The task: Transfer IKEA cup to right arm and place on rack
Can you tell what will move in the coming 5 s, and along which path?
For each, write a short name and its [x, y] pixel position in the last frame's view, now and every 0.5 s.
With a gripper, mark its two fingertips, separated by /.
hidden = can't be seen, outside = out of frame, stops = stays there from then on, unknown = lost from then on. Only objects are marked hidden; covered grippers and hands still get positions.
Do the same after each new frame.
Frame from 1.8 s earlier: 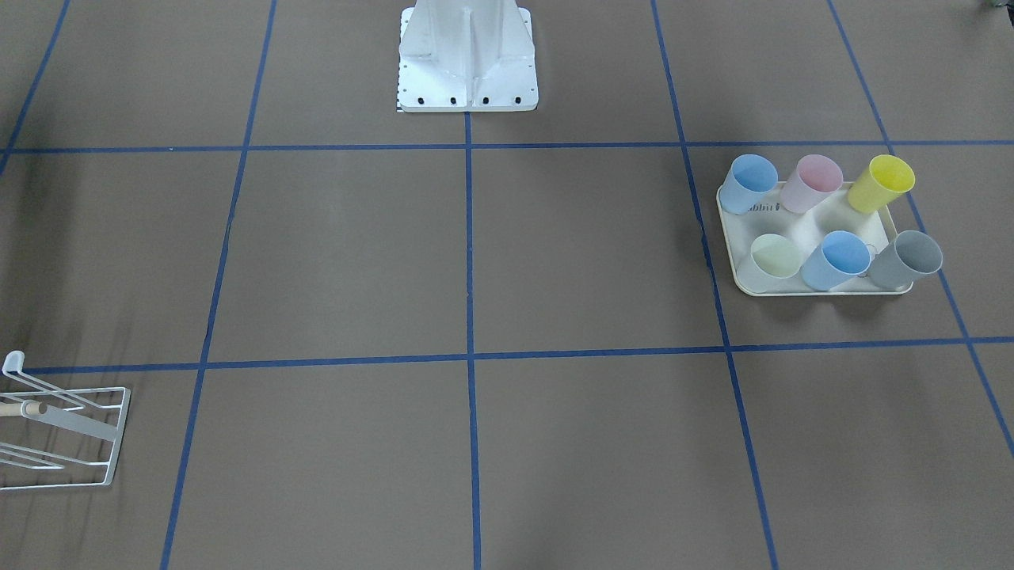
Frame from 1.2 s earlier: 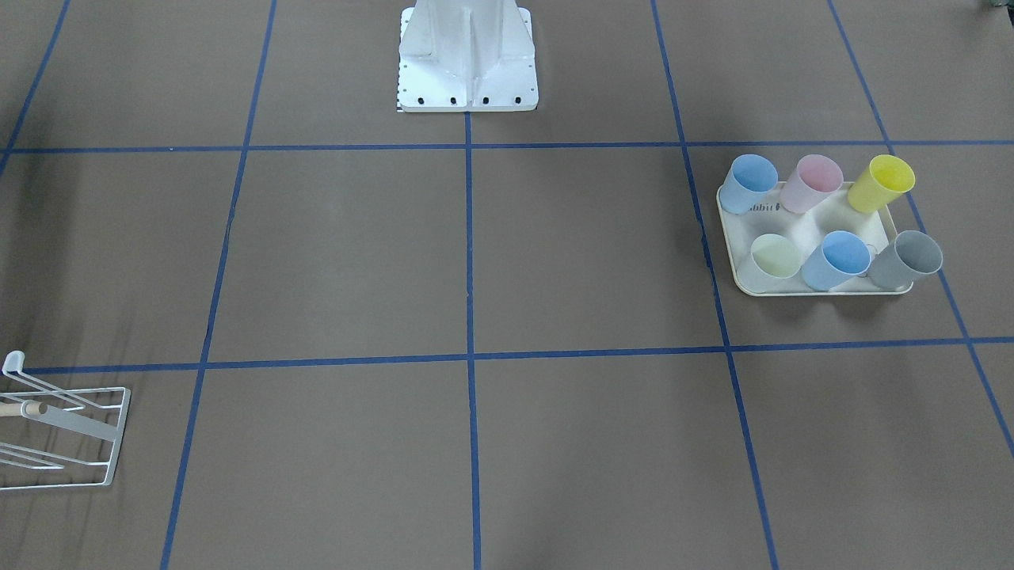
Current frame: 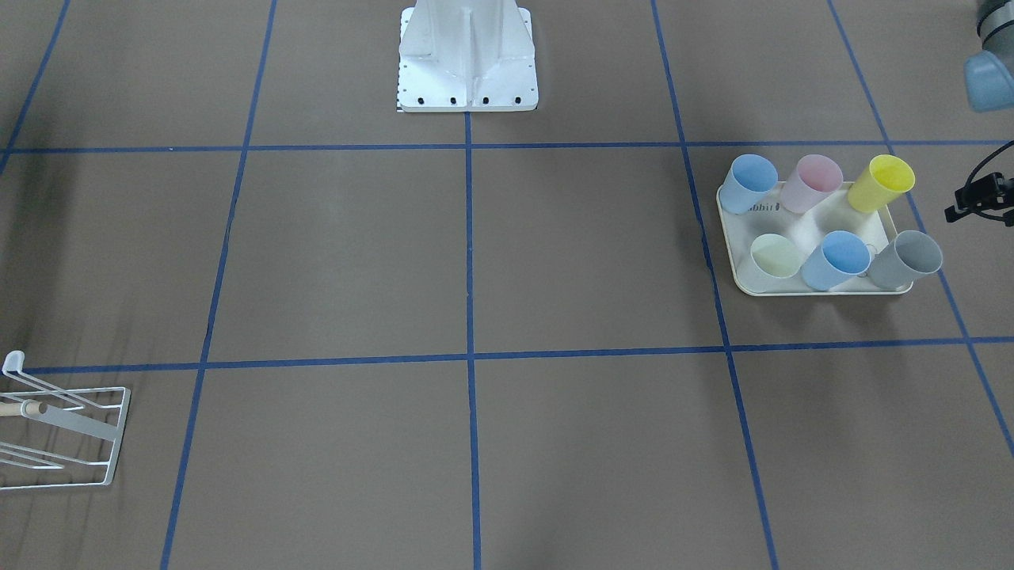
grey cup: [905, 260] [905, 260] [905, 260] [905, 258] [885, 251] [835, 241] [784, 231] [730, 213] [669, 178] [608, 144] [573, 108]
robot's left gripper: [1004, 220]/[950, 215] [992, 247]/[940, 244] [966, 249]/[917, 245] [949, 250]/[919, 248] [959, 243]/[958, 242] outside [923, 205]/[921, 205] [750, 195]/[749, 195] [654, 147]/[653, 148] [626, 119]/[624, 119] [631, 114]/[631, 113]
robot's right gripper: outside outside outside outside outside outside [154, 323]/[90, 338] [377, 269]/[314, 300] [468, 166]/[425, 213] [463, 79]/[454, 139] [454, 42]/[460, 106]

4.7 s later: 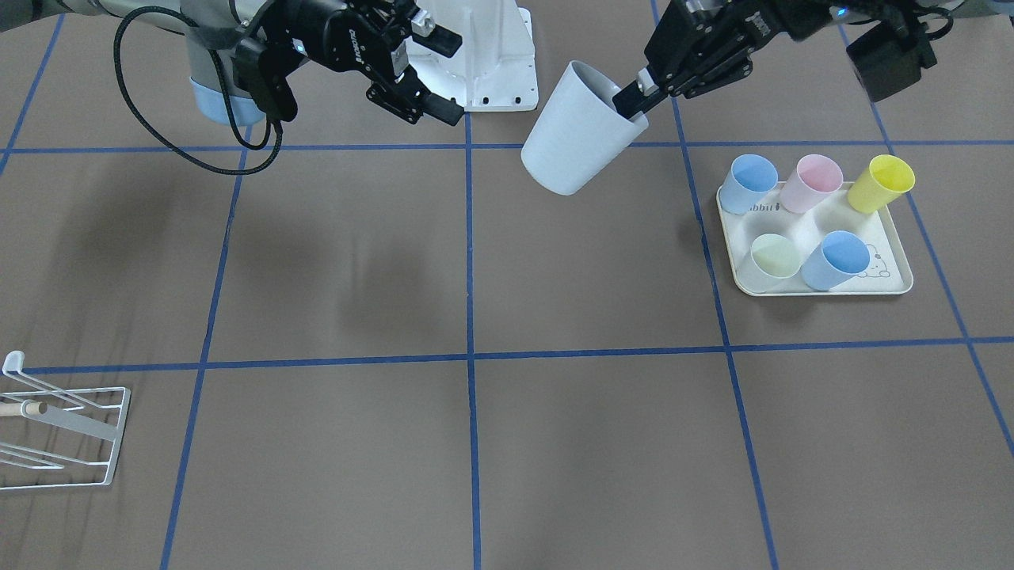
grey cup: [581, 128] [566, 93] [551, 58] [537, 27] [529, 12] [518, 2] [516, 1] [515, 0] [503, 10] [447, 66] [303, 216]
robot's left gripper: [623, 111]/[621, 111] [631, 100]/[630, 100] [590, 37]/[590, 37] outside outside outside outside outside outside [686, 76]/[710, 44] [739, 167]/[736, 138]
robot's right gripper: [458, 56]/[458, 119] [451, 32]/[461, 97] outside/[478, 66] outside/[492, 42] outside/[495, 30] outside/[495, 26] outside/[496, 23] outside/[494, 20] outside/[489, 20] [423, 54]/[426, 112] [346, 215]/[317, 255]

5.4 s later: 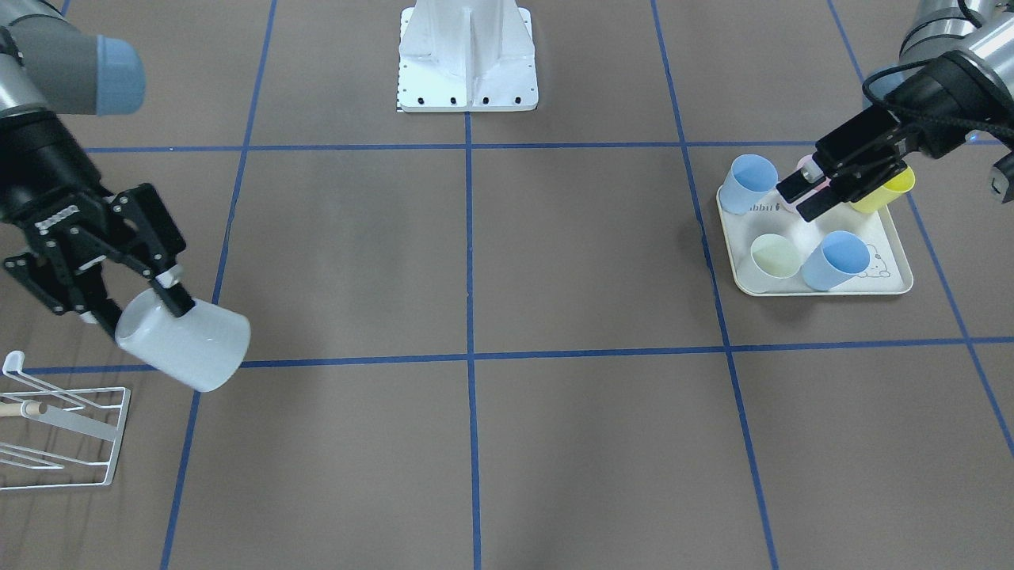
grey cup: [184, 339] [110, 339] [37, 340] [7, 346] [21, 358] [35, 370] stops
robot's left gripper: [801, 216]/[783, 196] [836, 241]/[810, 227] [843, 235]/[817, 222] [844, 233]/[819, 221] [844, 234]/[819, 221] [850, 247]/[815, 234] [904, 263]/[856, 254] [929, 257]/[873, 253] [911, 253]/[860, 249] [876, 253]/[852, 251] [862, 248]/[860, 248]
robot's right gripper: [188, 313]/[137, 337] [17, 330]/outside outside outside outside [14, 334]/outside [19, 332]/outside [27, 327]/outside [33, 323]/outside [45, 304]/outside [56, 265]/outside

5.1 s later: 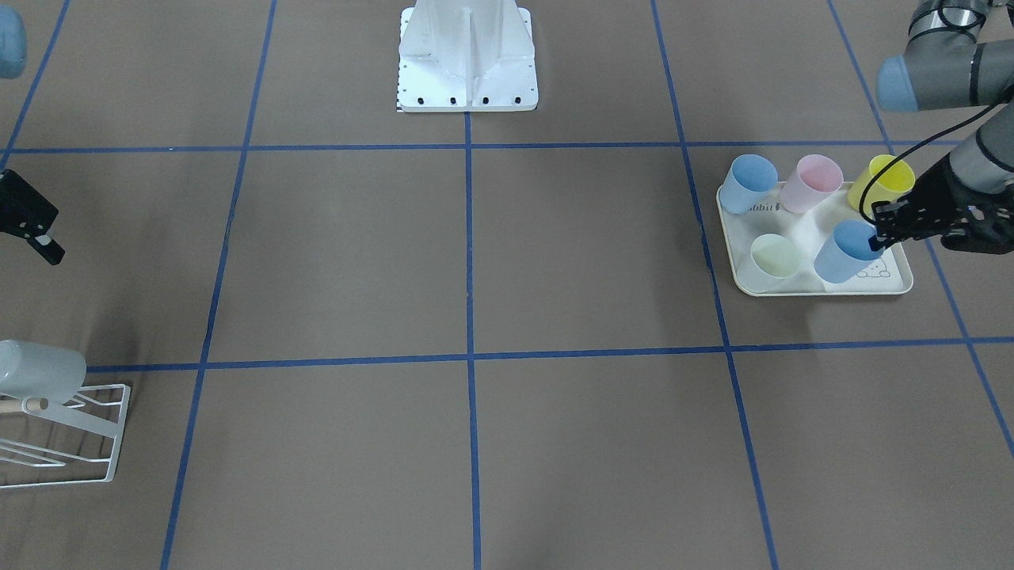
light blue cup: [848, 252] [819, 220] [791, 188] [713, 148] [601, 85] [529, 21] [511, 2] hidden hidden hidden hidden
robot's left gripper: [873, 247]/[871, 247] [880, 226]/[878, 226] [832, 185]/[831, 185] [747, 162]/[746, 161] [614, 90]/[614, 89] [541, 25]/[541, 23] [523, 4]/[524, 2] outside outside outside outside
robot's right gripper: [60, 261]/outside [123, 241]/[53, 257] [187, 221]/[124, 239] [223, 196]/[168, 221] [252, 160]/[204, 198] [308, 67]/[278, 127] outside/[362, 55] outside/[420, 12] outside/[438, 1] outside outside

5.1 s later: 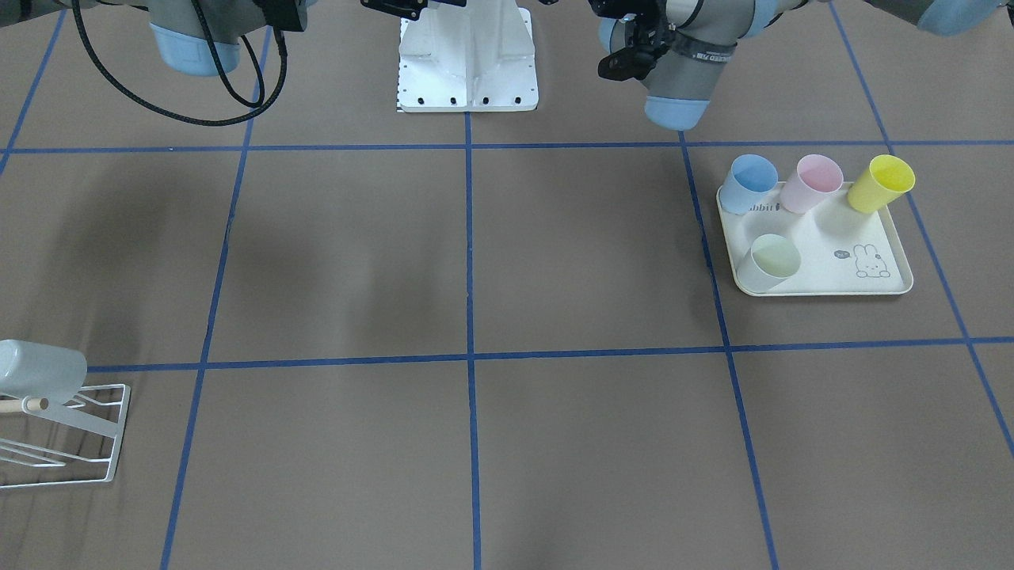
light blue cup: hidden hidden hidden hidden hidden [240, 159] [47, 251] hidden hidden hidden hidden
robot's left gripper: outside outside outside outside [631, 104]/[652, 60] [730, 187]/[714, 160] [799, 235]/[765, 221] [818, 246]/[781, 235] stops
robot's right gripper: outside outside outside outside [376, 16]/[370, 69] [242, 161]/[219, 197] [47, 244]/outside outside outside outside outside

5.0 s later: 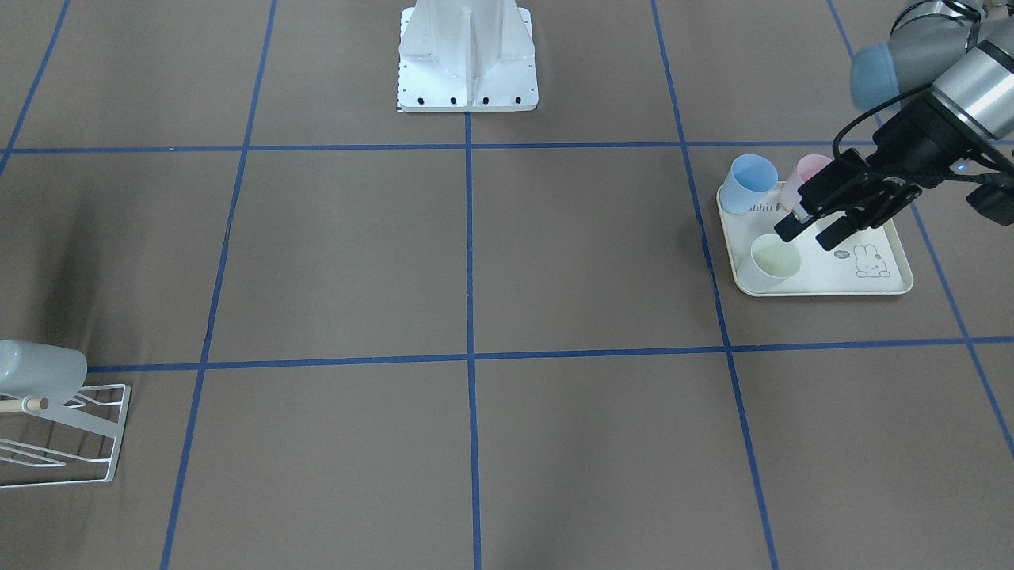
robot's left gripper: [820, 245]/[782, 236] [819, 244]/[781, 234] [819, 243]/[780, 233] [819, 242]/[780, 231] [820, 243]/[782, 232] [824, 245]/[786, 235] [846, 257]/[803, 249] [864, 258]/[816, 255] [849, 256]/[799, 257] [831, 258]/[796, 259] [815, 258]/[785, 259]

